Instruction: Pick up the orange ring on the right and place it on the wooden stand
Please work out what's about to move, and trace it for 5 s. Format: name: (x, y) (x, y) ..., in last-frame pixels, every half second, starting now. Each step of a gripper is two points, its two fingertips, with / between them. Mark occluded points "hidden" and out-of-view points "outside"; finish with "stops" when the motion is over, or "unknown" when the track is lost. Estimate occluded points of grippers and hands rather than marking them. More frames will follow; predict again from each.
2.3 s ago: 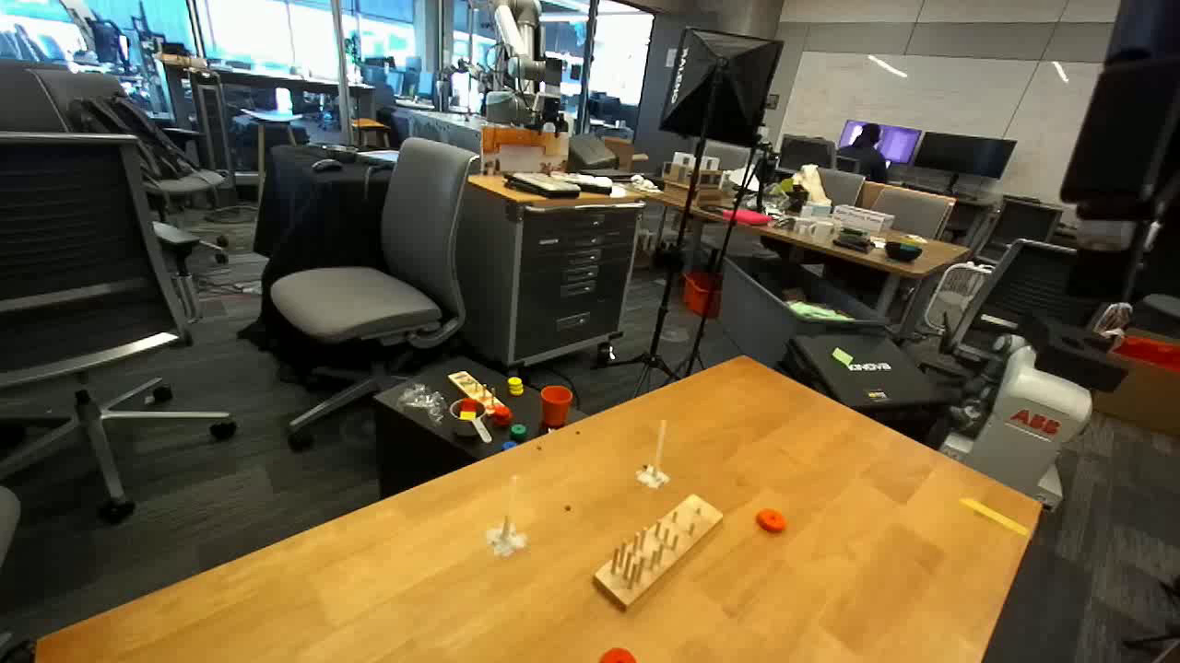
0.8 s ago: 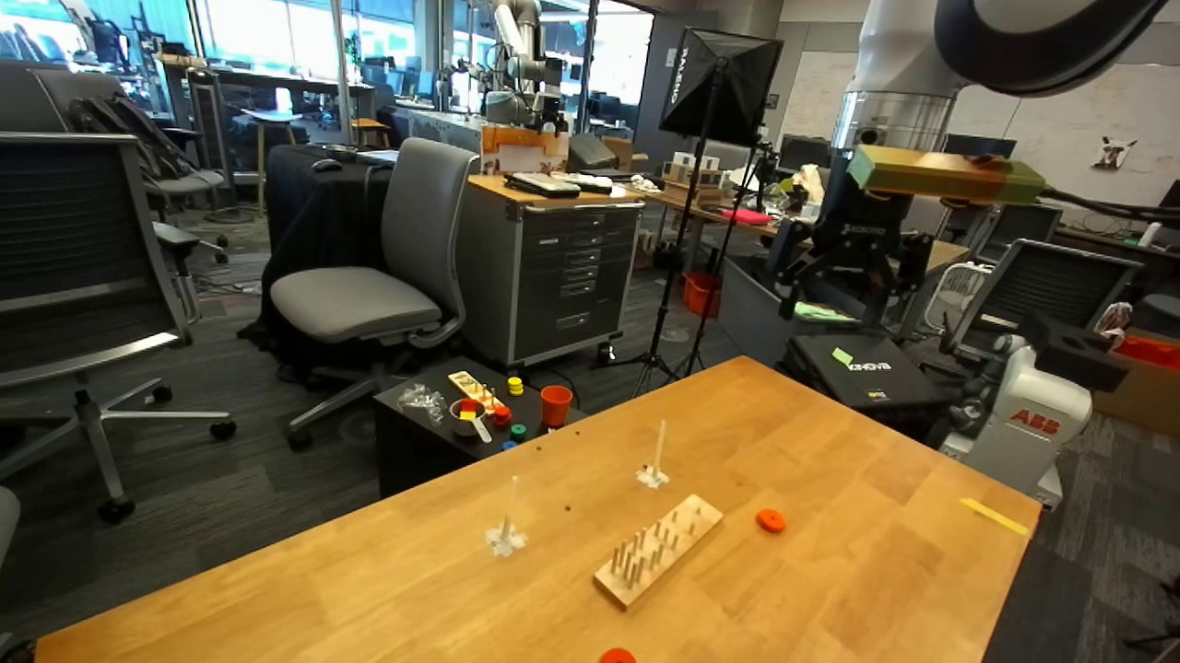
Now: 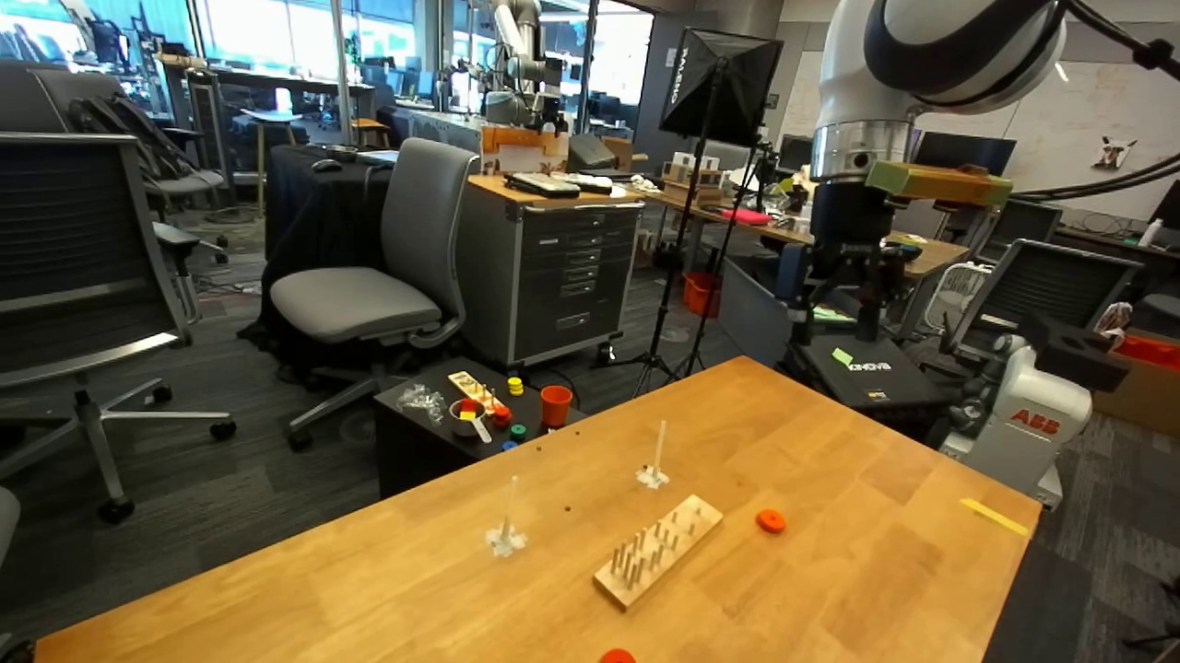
gripper: (864, 341)/(805, 345) (875, 342)/(831, 356) (868, 329)/(827, 349) (833, 370)/(784, 387) (797, 401)/(747, 416) (789, 416)/(741, 432) (779, 472)/(730, 493) (786, 492)/(737, 513) (781, 504)/(731, 523) (780, 509)/(728, 524) (795, 507)/(742, 520)

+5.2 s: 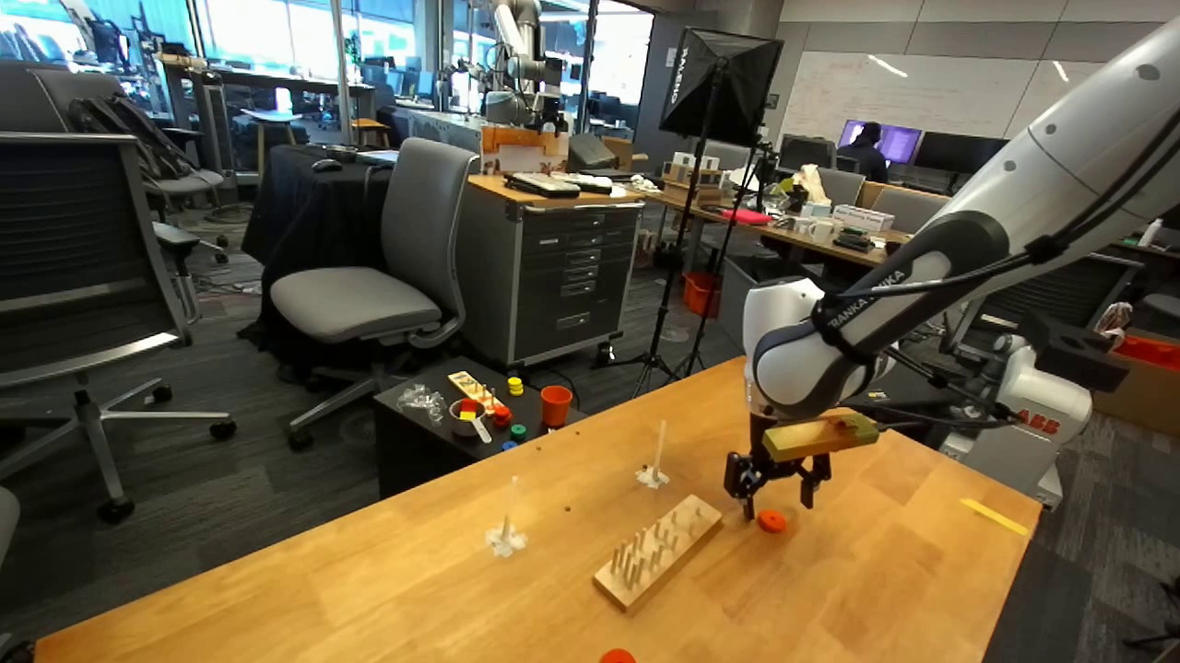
gripper: (805, 507)/(752, 518) (809, 506)/(756, 517) (794, 505)/(741, 512) (784, 512)/(729, 517) (788, 516)/(733, 520) (790, 519)/(735, 522) (793, 526)/(752, 528) (797, 531)/(766, 532) (816, 526)/(758, 529) (819, 522)/(764, 525) (799, 527)/(774, 528)

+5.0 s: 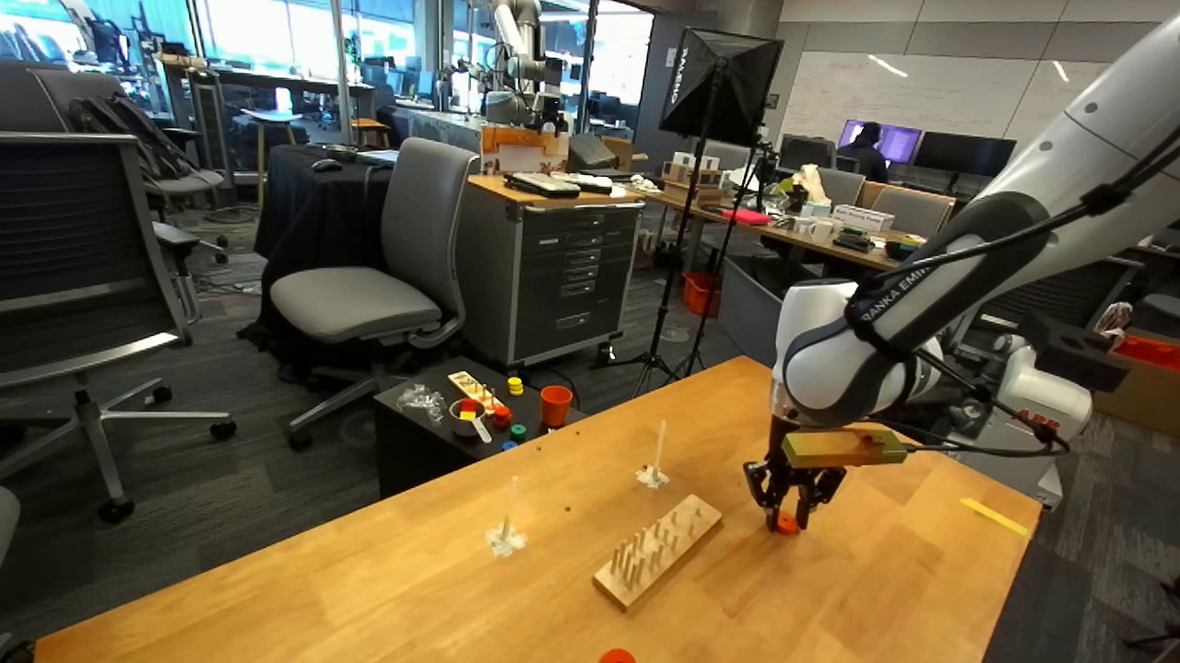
orange ring: (785, 523) (777, 515) (773, 512) (756, 500) (727, 511) (699, 528) (686, 522) (684, 517) stops
gripper: (799, 527)/(774, 528) (792, 520)/(767, 522) (783, 509)/(762, 520) (770, 492)/(753, 509) (738, 503)/(721, 520) (708, 523)/(691, 542) (695, 514)/(677, 533) (691, 504)/(674, 522) stops

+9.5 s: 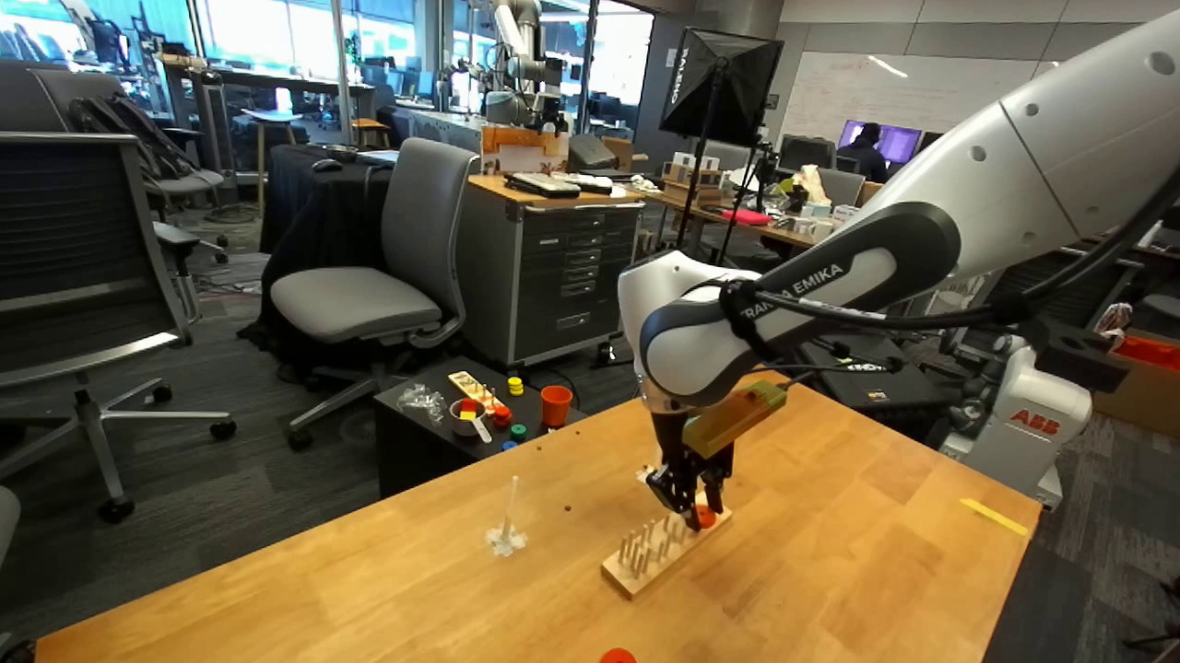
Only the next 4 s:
gripper: (716, 511)/(696, 526) (711, 514)/(692, 529) (711, 509)/(691, 524) (713, 506)/(693, 521) (714, 507)/(694, 522) (715, 510)/(695, 525) (718, 513)/(698, 528) (727, 522)/(706, 536) (726, 488)/(680, 517)

